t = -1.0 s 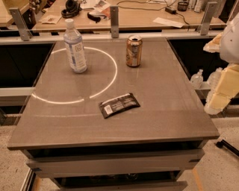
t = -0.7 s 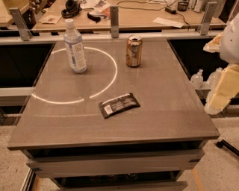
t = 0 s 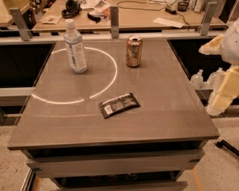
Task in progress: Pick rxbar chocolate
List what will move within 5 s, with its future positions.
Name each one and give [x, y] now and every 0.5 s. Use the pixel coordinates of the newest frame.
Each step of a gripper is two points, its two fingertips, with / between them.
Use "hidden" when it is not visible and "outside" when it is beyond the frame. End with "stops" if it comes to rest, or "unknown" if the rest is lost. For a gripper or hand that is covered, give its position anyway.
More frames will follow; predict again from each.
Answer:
robot gripper: [200, 51]/[211, 113] [180, 58]/[200, 116] [166, 65]/[191, 121] [154, 68]/[176, 125] [146, 69]/[167, 125] [141, 70]/[160, 124] [137, 71]/[154, 122] [129, 75]/[147, 123] [120, 79]/[139, 125] [116, 83]/[134, 122] [112, 87]/[128, 119]

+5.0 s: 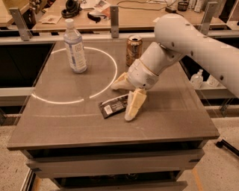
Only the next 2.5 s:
black RXBAR chocolate bar: [119, 105] [119, 105] [118, 102] [118, 99] [117, 91] [114, 84]
robot gripper: [112, 87]/[128, 119] [111, 88]/[125, 116] [112, 90]/[121, 109] [113, 90]/[119, 103] [112, 82]/[117, 95] [109, 75]/[115, 88]

